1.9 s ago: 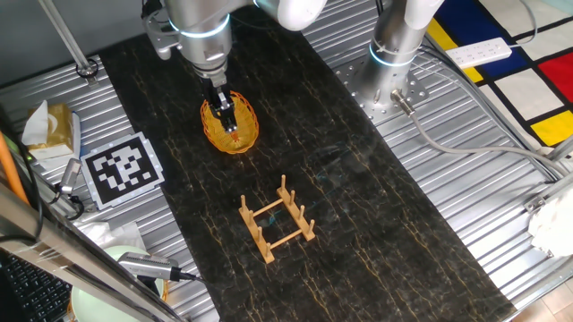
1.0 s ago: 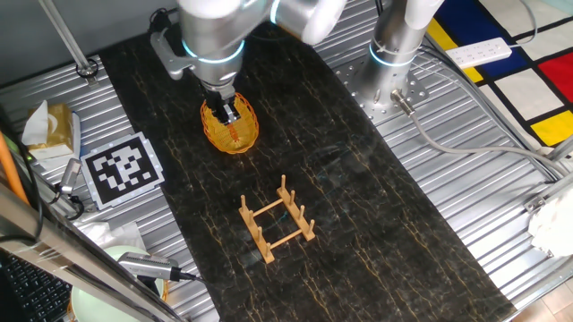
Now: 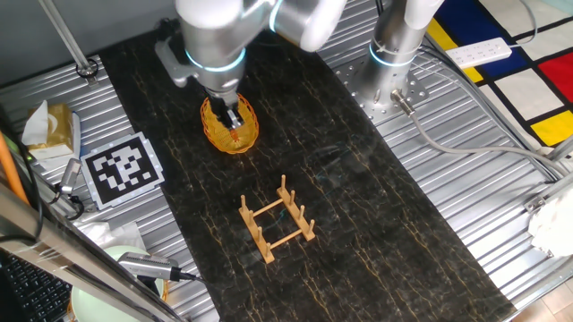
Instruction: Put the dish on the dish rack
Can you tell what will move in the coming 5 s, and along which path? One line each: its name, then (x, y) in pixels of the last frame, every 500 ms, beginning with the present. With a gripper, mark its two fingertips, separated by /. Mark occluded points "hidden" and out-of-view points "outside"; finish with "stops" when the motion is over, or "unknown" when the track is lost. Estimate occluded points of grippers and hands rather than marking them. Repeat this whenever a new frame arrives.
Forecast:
gripper: (225, 123)/(225, 123) (239, 137)/(239, 137) (246, 141)/(245, 139) (250, 148)/(243, 137) (249, 149)/(245, 142) (250, 149)/(246, 143) (251, 153)/(247, 147) (251, 152)/(247, 146) (250, 152)/(247, 147) (246, 150)/(245, 150) (242, 145)/(241, 144)

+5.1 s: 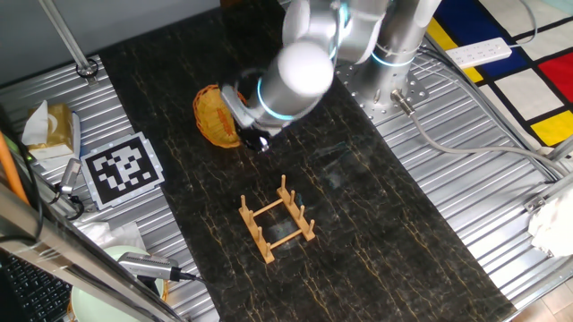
orange wicker dish: (223, 116) (220, 111) (225, 109) (223, 115) (222, 128) (226, 138) (227, 144) (228, 147) (229, 148) (229, 147) (225, 144)
gripper: (242, 141)/(242, 140) (242, 132)/(242, 131) (244, 125)/(243, 125) (237, 126)/(237, 126) (229, 136)/(229, 135) stops

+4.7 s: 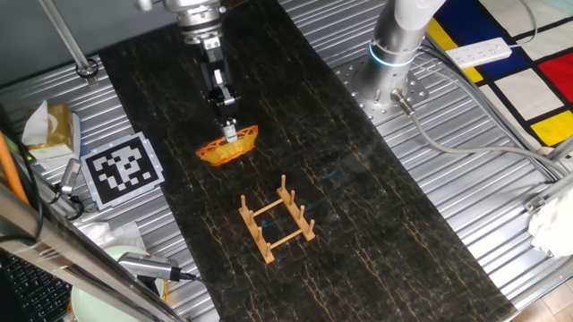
orange wicker dish: (228, 146) (223, 143) (213, 139) (209, 140) (218, 147) (219, 152) (220, 157) (218, 161) (213, 164) (208, 160) (203, 154)
gripper: (231, 137)/(230, 137) (230, 137)/(229, 137) (229, 137)/(229, 137) (230, 136)/(229, 136) (230, 140)/(229, 140) (227, 146)/(227, 145) (220, 154)/(220, 153) (213, 162)/(213, 162) (214, 161)/(214, 160) (216, 156)/(216, 155) (216, 154)/(216, 153)

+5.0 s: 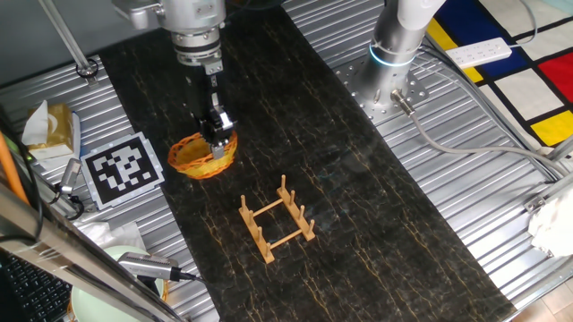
orange wicker dish: (203, 154) (209, 153) (219, 154) (231, 157) (240, 158) (245, 161) (250, 169) (252, 181) (254, 189) (252, 192) (247, 196)
gripper: (216, 154)/(216, 153) (216, 154)/(216, 153) (218, 153)/(217, 153) (232, 161)/(232, 161) (248, 154)/(248, 153) (251, 152)/(250, 152) (251, 156)/(251, 156) (252, 163)/(252, 163) (254, 170)/(254, 170) (248, 172)/(248, 172) (246, 175)/(245, 175)

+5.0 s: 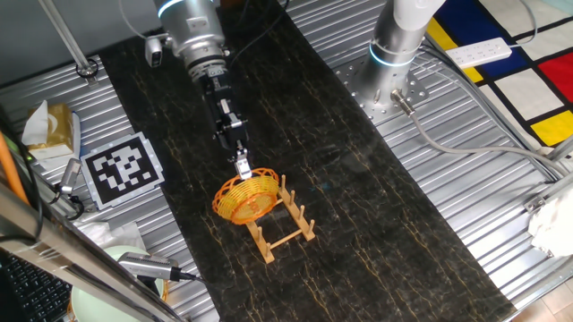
orange wicker dish: (247, 196) (247, 192) (248, 188) (246, 185) (240, 180) (243, 180) (251, 182) (255, 188) (258, 196) (258, 201) (257, 203)

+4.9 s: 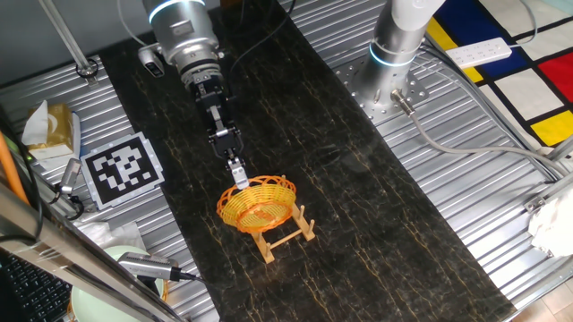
orange wicker dish: (257, 204) (256, 205) (256, 207) (256, 208) (257, 209) (256, 211) (257, 211) (257, 211) (258, 213) stops

